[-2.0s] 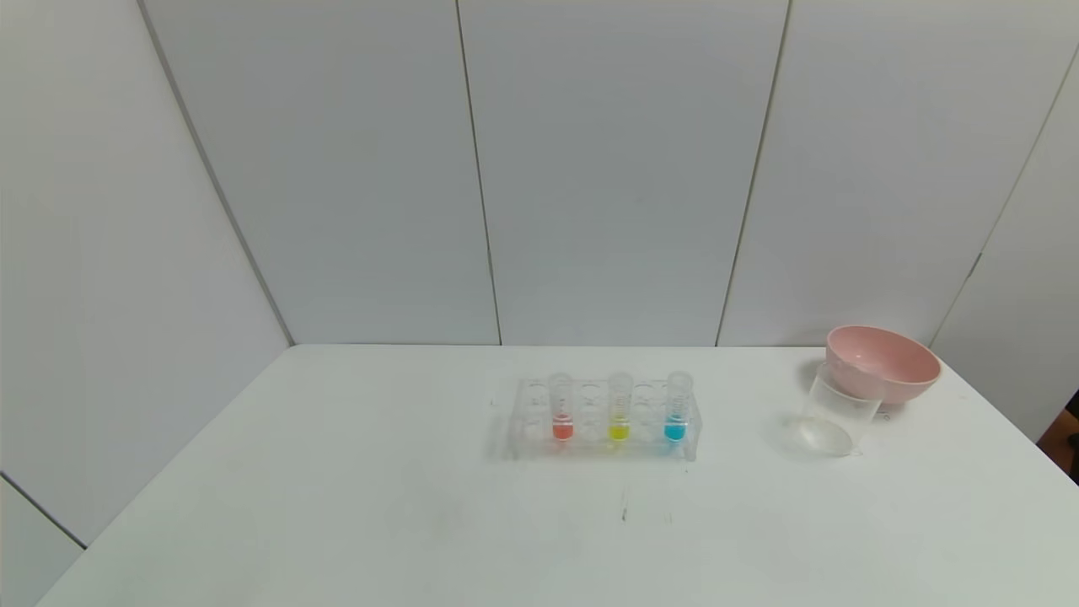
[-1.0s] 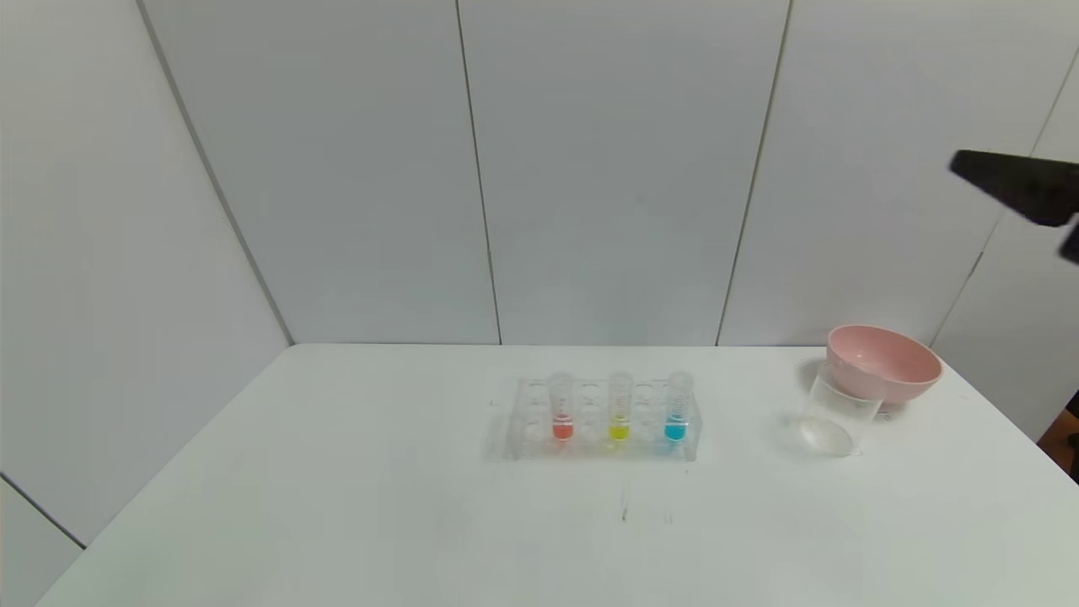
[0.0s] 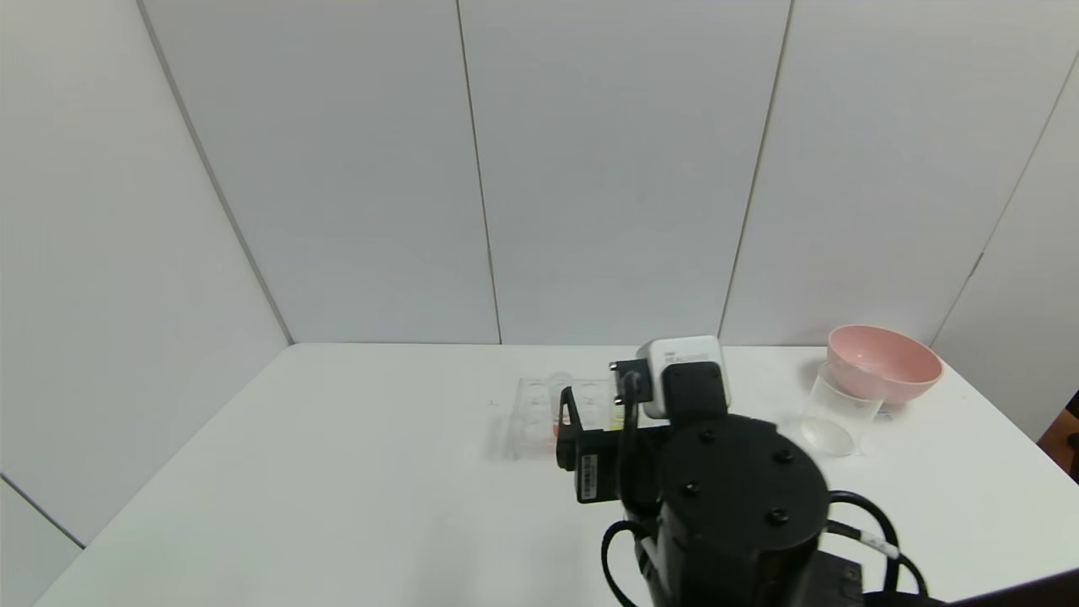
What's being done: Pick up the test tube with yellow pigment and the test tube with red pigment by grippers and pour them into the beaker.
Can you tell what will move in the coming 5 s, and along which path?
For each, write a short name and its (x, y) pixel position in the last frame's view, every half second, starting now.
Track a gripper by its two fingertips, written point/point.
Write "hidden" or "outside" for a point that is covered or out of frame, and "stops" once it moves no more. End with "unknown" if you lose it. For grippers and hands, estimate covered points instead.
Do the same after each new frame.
test tube with red pigment: (561, 411) hidden hidden hidden hidden hidden hidden hidden hidden hidden (769, 222)
robot's right gripper: (586, 385)/(694, 379) (514, 404)/(610, 397) (511, 401)/(594, 398) (526, 387)/(600, 385) (529, 393)/(600, 391) (549, 395)/(587, 393) (558, 393)/(578, 392) (558, 383)/(578, 383) (555, 347)/(577, 346) (574, 259)/(601, 257) (736, 212)/(763, 210)

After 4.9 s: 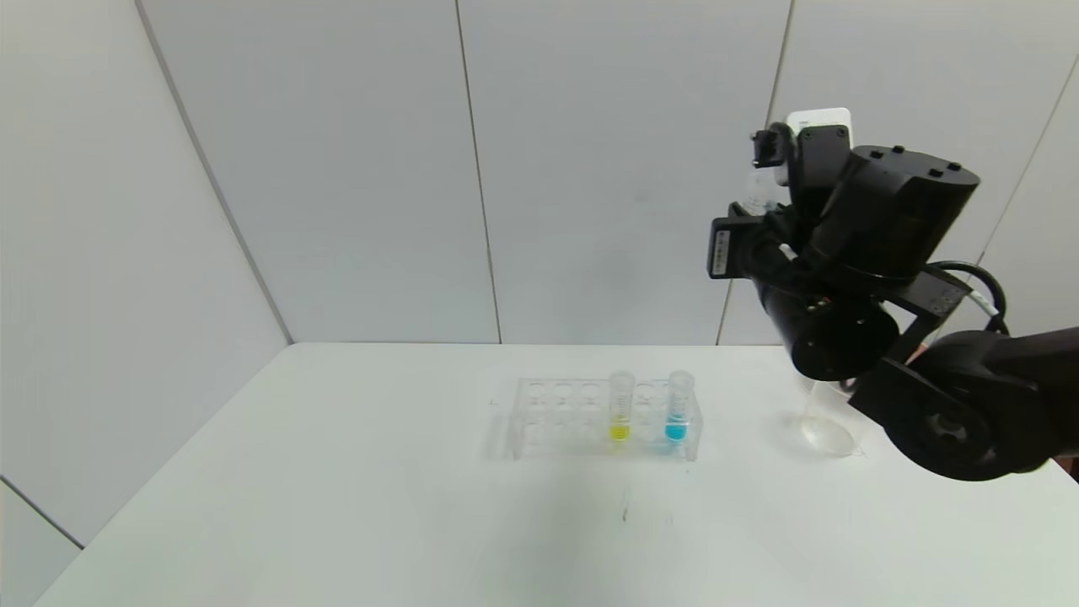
test tube with red pigment: (754, 216) (866, 258) (971, 292) (963, 308) (946, 320) (935, 332) (930, 335) (924, 334) (919, 341) (914, 347) (914, 352)
robot's right gripper: (719, 206)/(746, 205) (832, 268)/(858, 265) (943, 289)/(968, 281) (949, 305)/(971, 292) (929, 317)/(948, 301) (916, 334)/(932, 317) (914, 338)/(926, 319) (908, 336)/(918, 317) (895, 342)/(903, 323) (900, 349)/(907, 330) (900, 351)/(905, 332)

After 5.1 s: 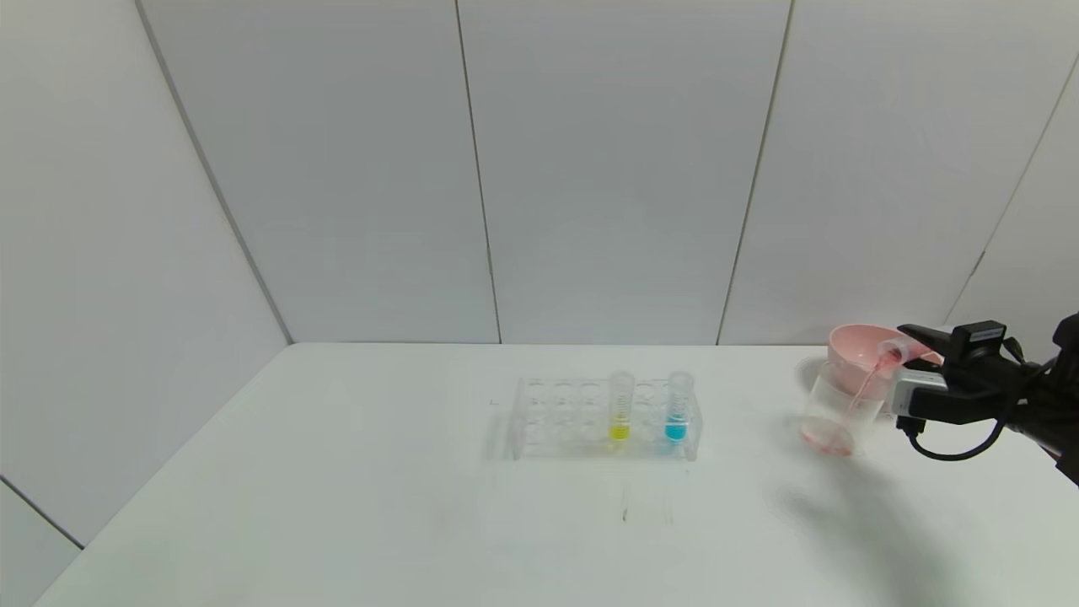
test tube with red pigment: (914, 352) (914, 355) (912, 351) (907, 342) (902, 334) (904, 329) (905, 325) (898, 332) (882, 354) (873, 366) hidden
robot's right gripper: (901, 352)/(906, 333) (900, 357)/(904, 338) (898, 353)/(902, 335) (896, 345)/(900, 327) (890, 336)/(894, 317) (898, 302)/(908, 283) (902, 296)/(924, 286) (889, 318)/(910, 313) (876, 319)/(910, 313) (867, 319)/(926, 309) (879, 260)/(956, 263)

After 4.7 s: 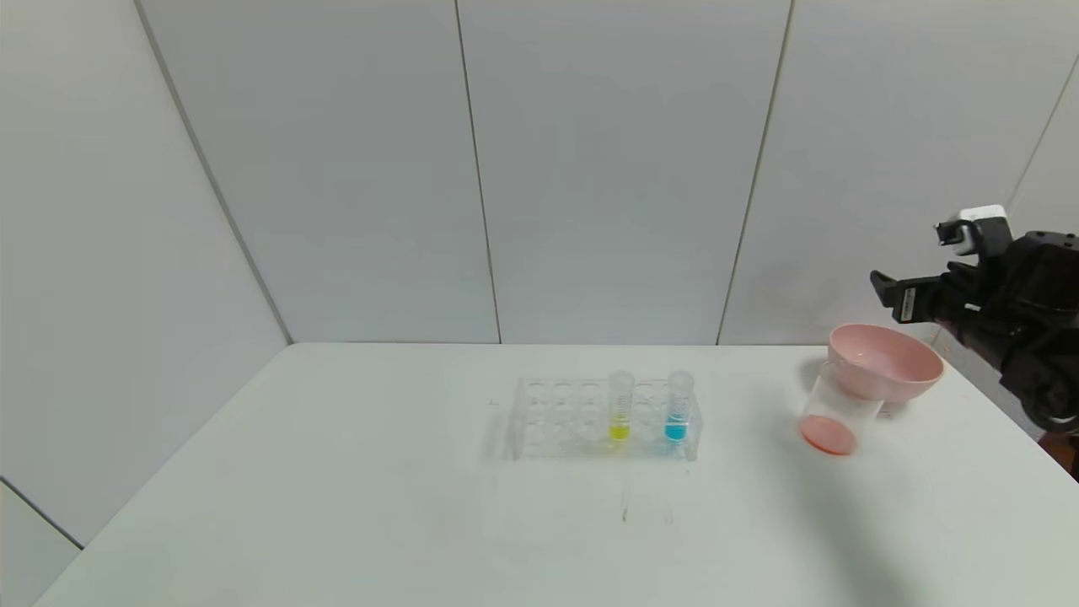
robot's right gripper: (874, 291)/(942, 282) (858, 261)/(938, 277) (757, 343)/(857, 351) (649, 437)/(744, 430) (593, 420)/(678, 412) (597, 415)/(675, 409) (585, 401)/(659, 398) (590, 394)/(660, 391) (599, 396)/(650, 394) (614, 395)/(634, 394) (616, 390)/(635, 390)

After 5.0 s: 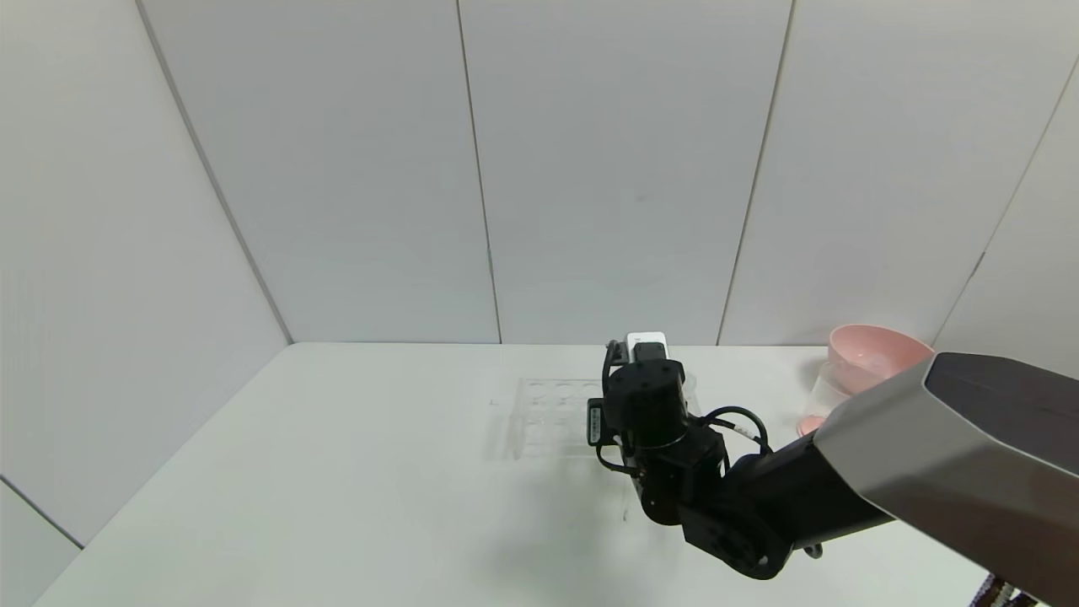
test tube with yellow pigment: hidden hidden hidden (782, 256) (912, 266) (963, 296) (951, 321) (942, 329) (939, 332) (933, 336) (925, 340)
robot's right gripper: (616, 390)/(635, 390) (619, 361)/(640, 361) (632, 313)/(655, 312) (766, 246)/(791, 248) (911, 256)/(937, 255) (959, 292)/(983, 283) (932, 320)/(954, 309) (923, 324)/(942, 309) (921, 335)/(937, 319) (911, 341)/(924, 323) (898, 338)/(909, 319)

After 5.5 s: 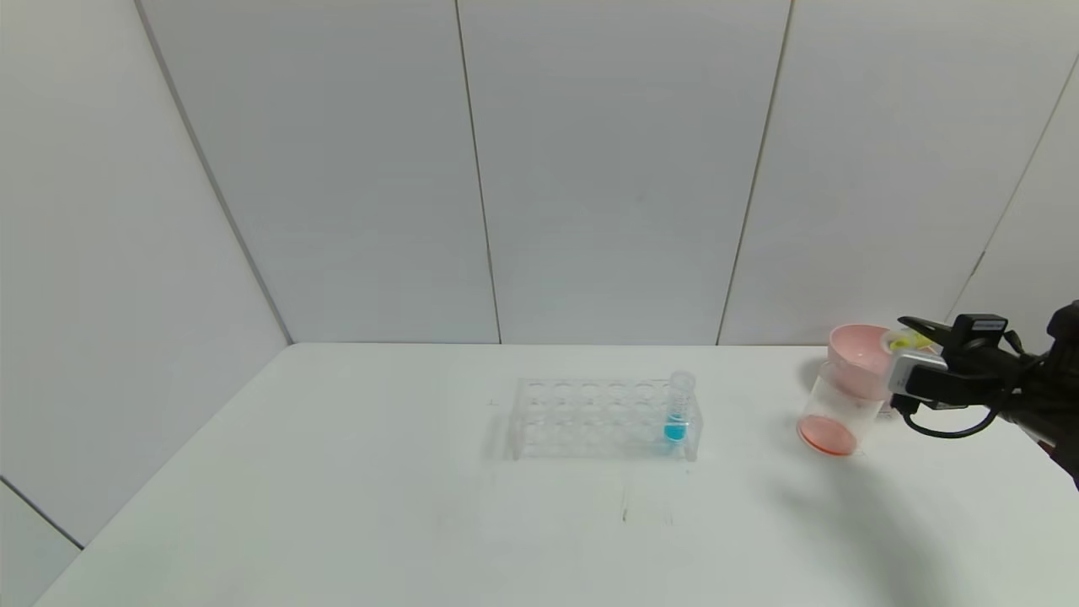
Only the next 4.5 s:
test tube with yellow pigment: (917, 344) (907, 336) (908, 335) (912, 337) (911, 334) (913, 331) (920, 314) (917, 323) (903, 340) (887, 358)
robot's right gripper: (897, 345)/(904, 326) (893, 334)/(899, 316) (895, 337)/(899, 319) (904, 336)/(906, 318) (902, 335)/(905, 317) (902, 333)/(906, 315) (909, 301)/(930, 289) (905, 307)/(927, 305) (879, 317)/(921, 317) (909, 273)/(981, 278)

